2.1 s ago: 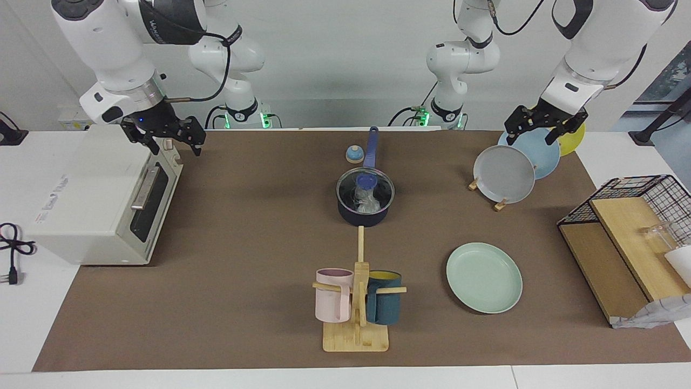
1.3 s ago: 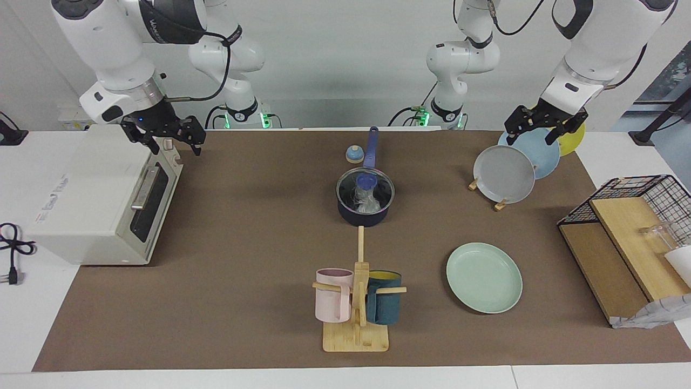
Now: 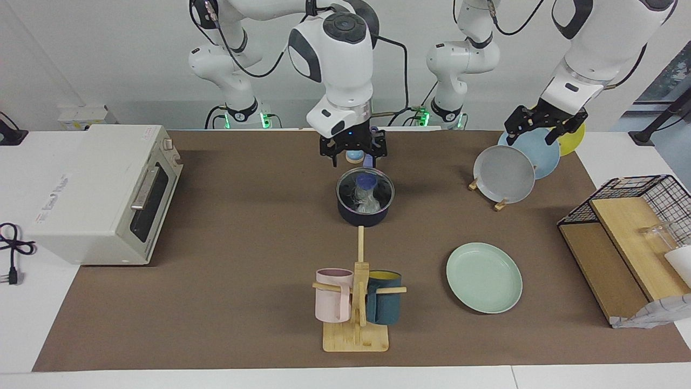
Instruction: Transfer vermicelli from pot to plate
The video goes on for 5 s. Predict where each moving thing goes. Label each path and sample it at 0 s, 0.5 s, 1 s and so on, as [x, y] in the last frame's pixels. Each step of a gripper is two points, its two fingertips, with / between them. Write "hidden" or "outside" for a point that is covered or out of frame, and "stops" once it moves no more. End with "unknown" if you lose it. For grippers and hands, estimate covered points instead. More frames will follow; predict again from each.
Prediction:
glass lid with blue knob: [365, 191] [365, 191] [365, 191] [365, 191] [365, 191] [365, 191] [361, 193] [345, 200] [293, 224] [235, 249] [234, 248]
robot's left gripper: [512, 142]/[548, 141] [513, 144]/[549, 143] [515, 145]/[551, 144] [515, 146]/[551, 145] [515, 146]/[551, 145] [515, 146]/[552, 145] [515, 146]/[551, 145] [510, 146]/[546, 146] [437, 155]/[472, 154] [359, 178]/[388, 176] [350, 191]/[377, 188]
robot's right gripper: [337, 165]/[372, 165] [352, 178]/[384, 179] [349, 183]/[379, 184] [351, 182]/[380, 182] [350, 182]/[379, 183] [353, 183]/[376, 183] [354, 183]/[375, 183] [330, 191]/[353, 190] [250, 228]/[275, 224] [220, 243]/[243, 239] [219, 243]/[241, 239]

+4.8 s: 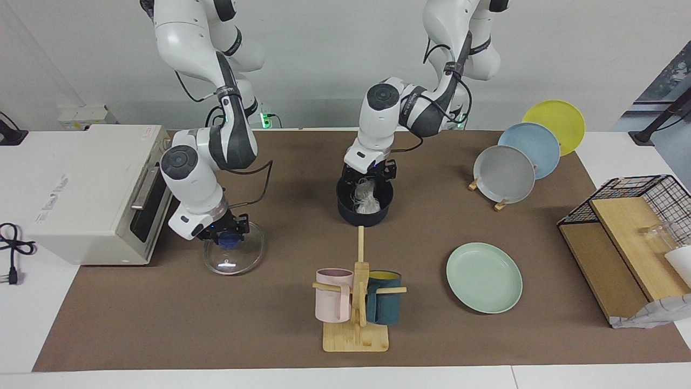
white vermicelli bundle: [366, 200] [366, 200] [366, 200] [369, 200] [408, 192] [466, 207] [486, 243] [481, 270] stops
robot's left gripper: [352, 189]/[380, 187] [348, 195]/[375, 193] [354, 198]/[368, 197] [363, 194]/[368, 193] [395, 169]/[400, 169] [474, 184]/[479, 184] [485, 232]/[490, 232] [481, 255]/[486, 255] [478, 255]/[489, 256] [482, 238]/[515, 240] [510, 195]/[546, 196]
robot's right gripper: [220, 242]/[242, 238] [214, 242]/[244, 237] [194, 218]/[229, 213] [175, 204]/[213, 200] [156, 182]/[195, 180] [153, 177]/[193, 175] [145, 170]/[185, 169] [150, 168]/[189, 166] [140, 159]/[180, 159] stops

